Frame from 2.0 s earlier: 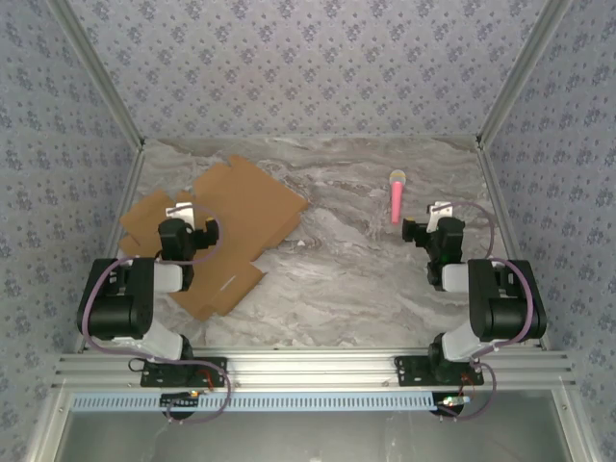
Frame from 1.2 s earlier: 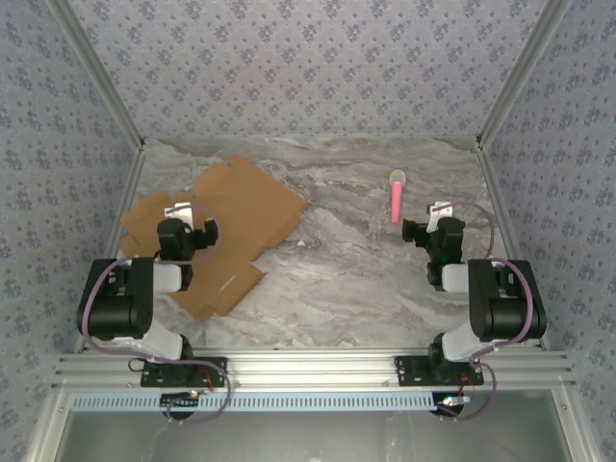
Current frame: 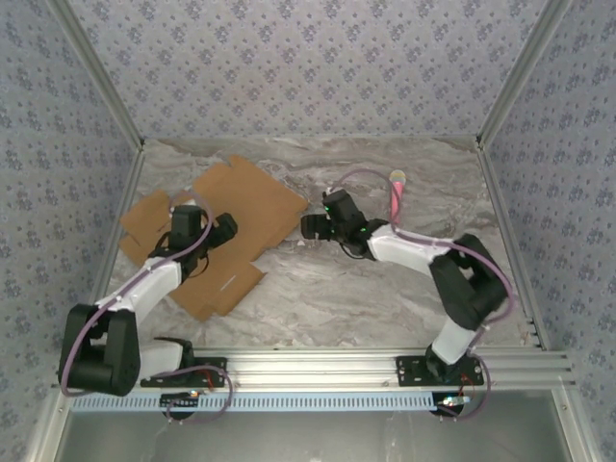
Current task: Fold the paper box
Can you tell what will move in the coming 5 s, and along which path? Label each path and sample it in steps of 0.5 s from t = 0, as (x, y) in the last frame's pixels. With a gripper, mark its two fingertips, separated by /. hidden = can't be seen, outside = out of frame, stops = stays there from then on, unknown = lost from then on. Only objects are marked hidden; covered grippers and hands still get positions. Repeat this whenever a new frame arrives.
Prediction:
brown cardboard box: (215, 233) (215, 233) (215, 232) (231, 228) (266, 223) (272, 222) (272, 222) (271, 221) (271, 219) (271, 209) (274, 169)
robot's left gripper: (202, 237)/(228, 222) (213, 238)/(241, 226) (210, 234)/(238, 223) (208, 232)/(236, 221) (193, 255)/(218, 238) (202, 268)/(222, 252) (209, 268)/(226, 253) (210, 267)/(225, 253) (216, 251)/(225, 242) (217, 249)/(219, 247) (202, 170)/(202, 170)
robot's right gripper: (308, 222)/(337, 221) (294, 207)/(313, 210) (305, 204)/(312, 207) (334, 197)/(335, 197) (367, 201)/(367, 202) (366, 202)/(367, 203) (365, 203)/(366, 204) (364, 203)/(365, 204) (363, 204)/(364, 204) (361, 205)/(364, 207) (363, 172)/(381, 176)

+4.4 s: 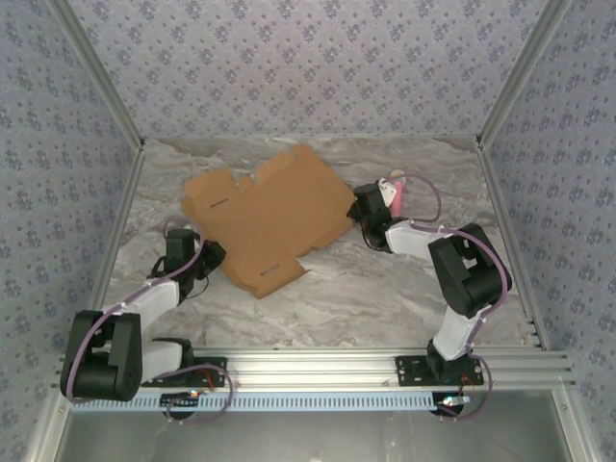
brown cardboard box: (270, 218) (273, 177) (276, 137) (278, 134) (279, 154) (280, 175) (283, 179) (288, 179) (292, 177) (301, 171) (315, 154)
robot's left gripper: (219, 252)/(221, 249) (205, 188)/(206, 188) (219, 128)/(220, 129) (218, 106)/(219, 106) (241, 127)/(242, 127) (268, 132)/(268, 133) (272, 132)/(272, 133) (274, 133)/(274, 134) (276, 133)/(276, 134) (278, 115)/(279, 138) (228, 116)/(251, 145)
robot's right gripper: (362, 205)/(363, 206) (364, 183)/(379, 188) (347, 158)/(371, 149) (349, 154)/(374, 134) (340, 165)/(362, 132) (333, 156)/(343, 123) (325, 152)/(329, 132) (332, 145)/(334, 133) (331, 140)/(332, 136) (345, 135)/(345, 134) (374, 134)/(375, 133)

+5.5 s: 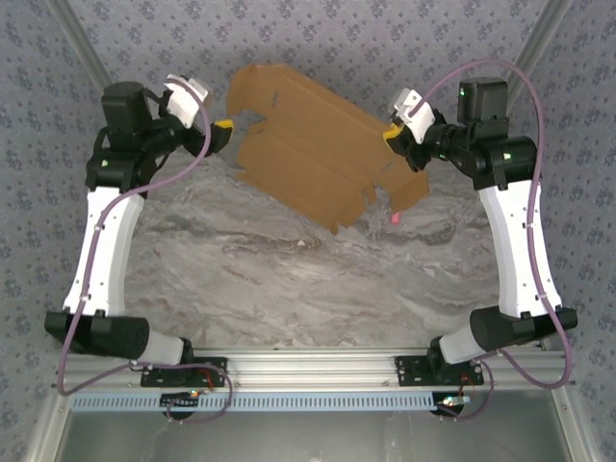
brown cardboard box: (321, 148) (318, 155) (315, 162) (313, 168) (314, 176) (315, 178) (314, 181) (306, 183) (308, 197) (310, 211) (320, 219)
robot's left gripper: (202, 99)/(229, 122) (229, 81)/(242, 104) (247, 106)/(249, 114) (246, 117)/(246, 117) (250, 125)/(250, 125) (251, 126)/(251, 127) (251, 126)/(251, 127) (248, 122)/(248, 122) (250, 123)/(250, 123) (261, 136)/(262, 136) (254, 131)/(261, 132)
robot's right gripper: (386, 135)/(387, 134) (388, 143)/(389, 142) (385, 144)/(386, 142) (384, 143)/(385, 141) (371, 139)/(372, 136) (369, 140)/(373, 129) (371, 137)/(372, 133) (361, 132)/(362, 131) (358, 132)/(359, 132) (363, 159)/(363, 159) (376, 177)/(377, 177)

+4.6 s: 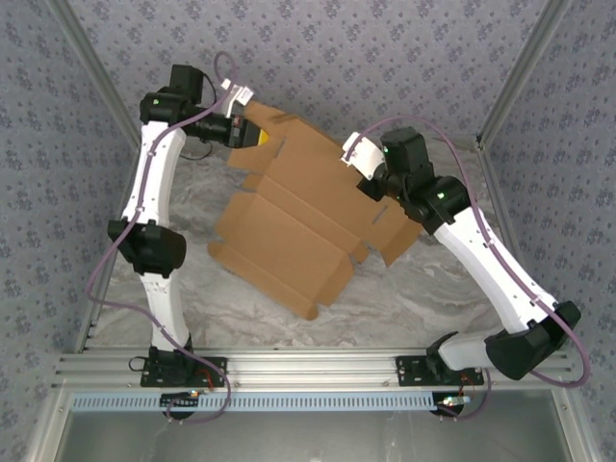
brown cardboard box: (310, 214) (322, 220) (335, 227) (342, 231) (345, 230) (345, 233) (345, 232) (333, 238) (330, 239) (333, 238) (334, 235)
robot's left gripper: (265, 138)/(265, 138) (247, 128)/(255, 129) (270, 187)/(283, 186) (329, 221)/(338, 223) (342, 229)/(349, 232) (347, 228)/(353, 230) (348, 226)/(354, 228) (334, 231)/(343, 233) (300, 213)/(311, 213) (277, 199)/(290, 197) (281, 208)/(295, 208)
robot's right gripper: (365, 163)/(365, 162) (378, 180)/(378, 179) (381, 188)/(381, 188) (387, 191)/(387, 191) (390, 189)/(391, 189) (384, 195)/(385, 194) (373, 199)/(374, 199) (377, 199)/(378, 198) (369, 194)/(369, 194) (366, 191)/(366, 190) (375, 188)/(375, 188)

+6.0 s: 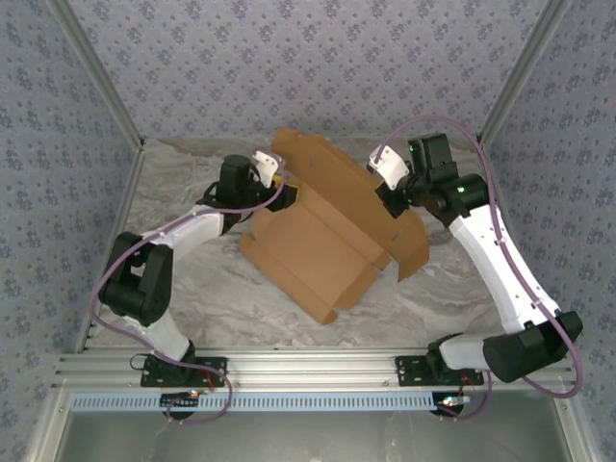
brown cardboard box: (332, 227) (332, 224) (332, 221) (330, 228) (326, 232) (327, 234) (339, 238) (337, 247) (338, 249) (342, 246) (345, 249)
robot's left gripper: (282, 181)/(297, 189) (301, 187)/(309, 192) (311, 196)/(319, 203) (282, 164)/(294, 174) (302, 152)/(308, 161) (318, 166)/(322, 176) (275, 169)/(285, 178) (228, 163)/(244, 165) (227, 171)/(242, 171) (260, 185)/(270, 188) (274, 196)/(283, 200)
robot's right gripper: (380, 189)/(380, 188) (381, 189)/(381, 188) (380, 186)/(381, 186) (377, 191)/(377, 191) (373, 193)/(373, 193) (372, 193)/(372, 192) (379, 195)/(379, 195) (365, 201)/(365, 200) (361, 199)/(361, 198) (363, 192)/(363, 191) (367, 194)/(367, 194)

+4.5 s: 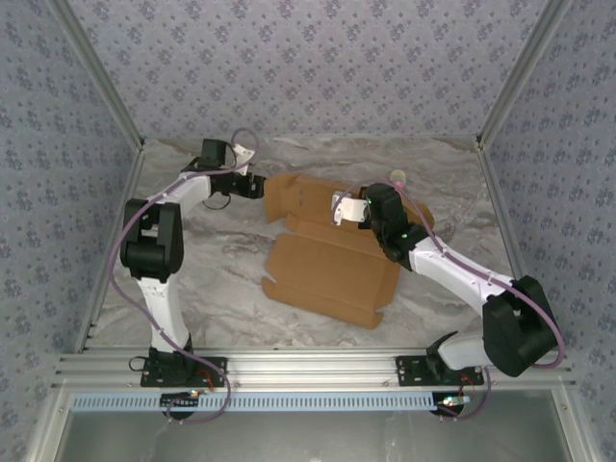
robot's left gripper: (260, 186)/(271, 188) (274, 197)/(283, 200) (282, 204)/(290, 210) (284, 205)/(293, 213) (285, 203)/(292, 214) (289, 193)/(295, 208) (298, 196)/(304, 211) (296, 197)/(305, 209) (295, 199)/(305, 208) (299, 195)/(309, 205) (302, 192)/(310, 199)
robot's right gripper: (363, 192)/(363, 191) (367, 194)/(367, 194) (369, 194)/(369, 193) (370, 196)/(370, 195) (370, 195)/(370, 195) (372, 198)/(372, 197) stops

